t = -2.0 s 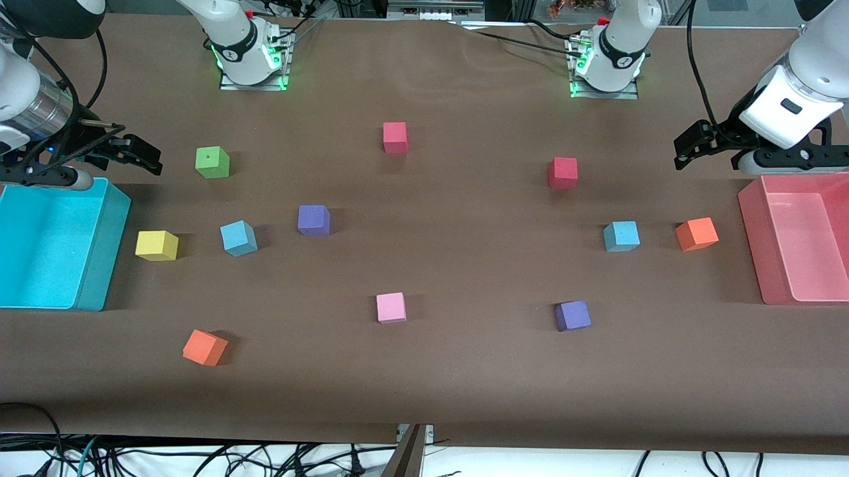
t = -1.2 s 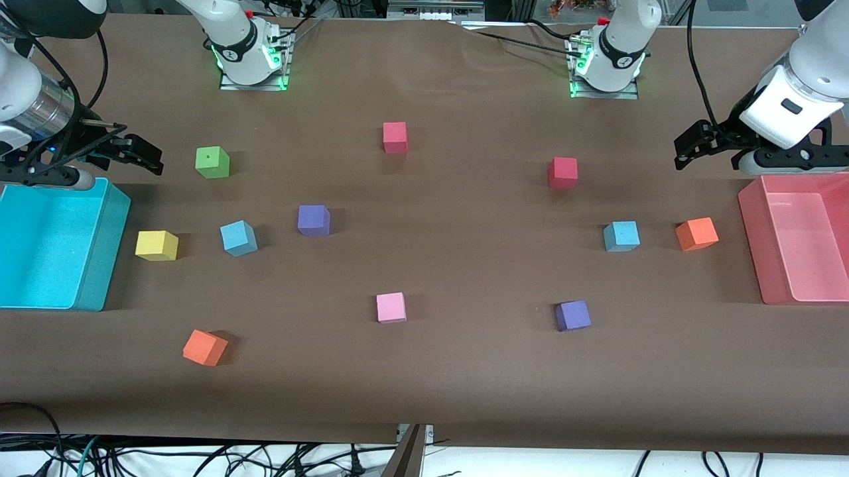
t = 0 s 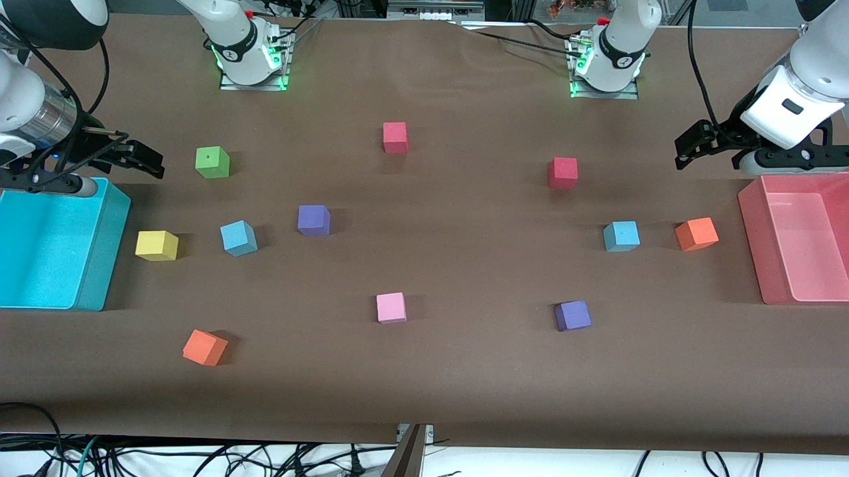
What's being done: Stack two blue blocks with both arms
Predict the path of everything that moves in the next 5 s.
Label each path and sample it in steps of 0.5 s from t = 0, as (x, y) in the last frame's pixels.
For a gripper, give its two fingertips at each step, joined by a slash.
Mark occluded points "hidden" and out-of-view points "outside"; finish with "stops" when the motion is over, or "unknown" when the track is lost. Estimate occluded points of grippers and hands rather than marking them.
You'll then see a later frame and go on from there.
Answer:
light blue block: (239, 238) (239, 238) (239, 238) (239, 238) (239, 238) (239, 240) (239, 244) (277, 241) (341, 234) (393, 235) (411, 234)
robot's left gripper: (679, 164)/(731, 163) (679, 164)/(731, 163) (679, 163)/(731, 163) (683, 162)/(735, 161) (686, 157)/(739, 155) (690, 157)/(743, 155) (698, 158)/(750, 155) (698, 158)/(751, 155) (693, 171)/(743, 168) (670, 208)/(713, 204) (645, 221)/(685, 217)
robot's right gripper: (112, 169)/(160, 174) (112, 169)/(160, 174) (112, 170)/(160, 174) (130, 174)/(175, 177) (168, 206)/(209, 203) (205, 229)/(240, 220) (223, 242)/(249, 234) (224, 247)/(244, 241) (319, 228)/(340, 228) (395, 216)/(414, 218) (388, 227)/(424, 230)

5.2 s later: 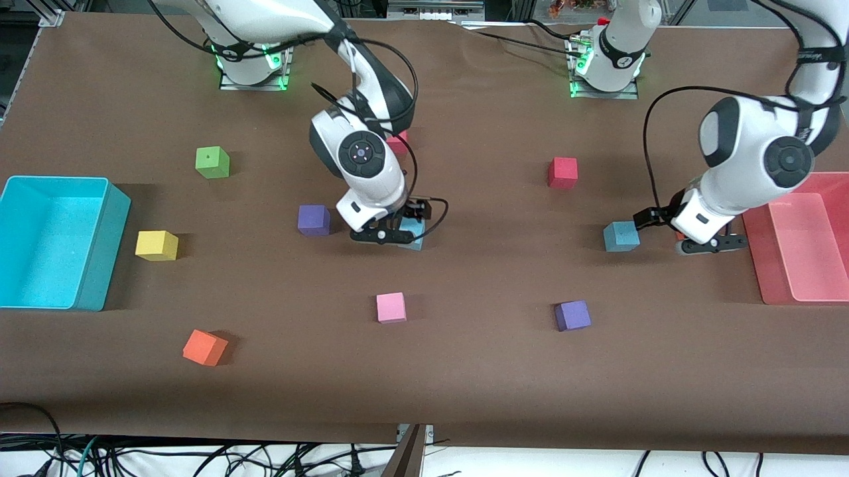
light blue block: (621, 236) (621, 236) (621, 236) (620, 236) (617, 236) (600, 230) (510, 225) (426, 219) (413, 223) stops
robot's left gripper: (637, 226)/(675, 222) (621, 230)/(656, 227) (609, 236)/(643, 234) (605, 239)/(637, 237) (611, 239)/(629, 238) (601, 232)/(622, 233) (504, 224)/(525, 227) (426, 211)/(445, 214) (410, 216)/(430, 219) (398, 220)/(417, 223) (400, 225)/(419, 227)
robot's right gripper: (379, 216)/(416, 219) (345, 197)/(381, 183) (352, 211)/(376, 183) (376, 232)/(390, 200) (383, 240)/(392, 207) stops

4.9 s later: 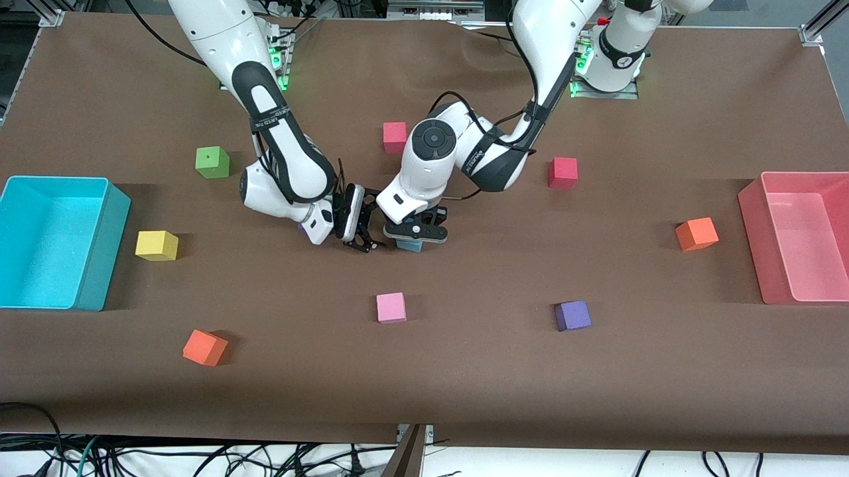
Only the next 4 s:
robot's left gripper: (399, 225)/(419, 227) (399, 225)/(419, 227) (392, 222)/(428, 226) (432, 231)/(473, 231) (613, 195)/(659, 194) (679, 176)/(729, 175) stops
robot's right gripper: (384, 243)/(392, 210) (385, 243)/(392, 210) (385, 242)/(393, 209) (380, 248)/(389, 214) (363, 247)/(374, 212) (300, 231)/(314, 194) (214, 212)/(250, 186) (146, 191)/(196, 184) (90, 160)/(140, 162)

